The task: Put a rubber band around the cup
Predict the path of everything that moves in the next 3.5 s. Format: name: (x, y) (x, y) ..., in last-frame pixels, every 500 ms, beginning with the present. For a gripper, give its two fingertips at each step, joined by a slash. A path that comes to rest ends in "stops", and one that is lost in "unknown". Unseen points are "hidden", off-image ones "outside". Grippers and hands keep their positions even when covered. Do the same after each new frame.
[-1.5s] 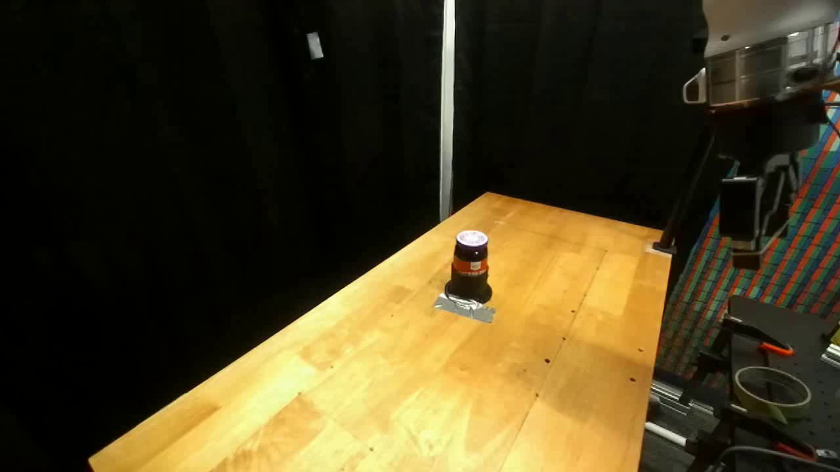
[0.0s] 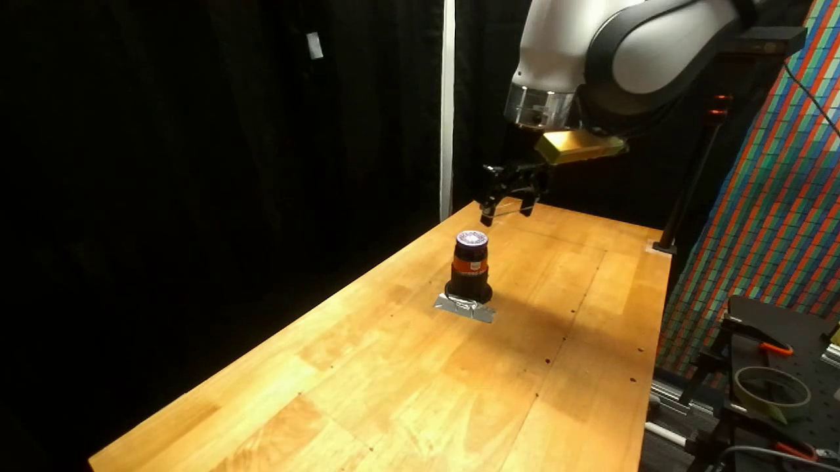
thin rubber band: (507, 211) (479, 224) (469, 233) (469, 238) (479, 251) (489, 263) (493, 262) (493, 249)
black robot gripper: (486, 224)/(525, 215) (458, 234)/(498, 226) (450, 243)/(487, 235) (450, 251)/(486, 242) (462, 262)/(496, 253) (474, 273)/(506, 265) (482, 270)/(507, 263) (487, 255)/(502, 250)

